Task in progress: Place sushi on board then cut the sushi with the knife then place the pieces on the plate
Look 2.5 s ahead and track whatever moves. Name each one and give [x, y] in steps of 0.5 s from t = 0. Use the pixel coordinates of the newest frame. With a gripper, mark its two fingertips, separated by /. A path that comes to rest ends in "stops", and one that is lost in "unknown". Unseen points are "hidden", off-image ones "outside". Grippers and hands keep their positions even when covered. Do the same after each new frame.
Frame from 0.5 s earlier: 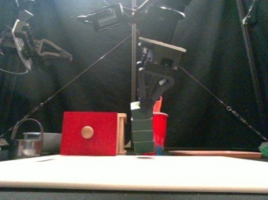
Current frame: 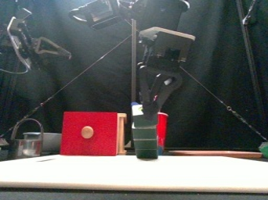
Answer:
green toy sushi roll: [145, 132] [148, 143] [149, 148] stops
robot's left gripper: [65, 52]/[65, 50] [65, 53]/[64, 51] [65, 52]/[65, 49] [66, 55]/[66, 53] [66, 58]/[66, 56] [64, 63]/[64, 61]
robot's right gripper: [148, 110]/[145, 99] [154, 101]/[149, 92] [167, 81]/[171, 87] [181, 83]/[180, 92] [171, 92]/[173, 101] [155, 96]/[160, 106]

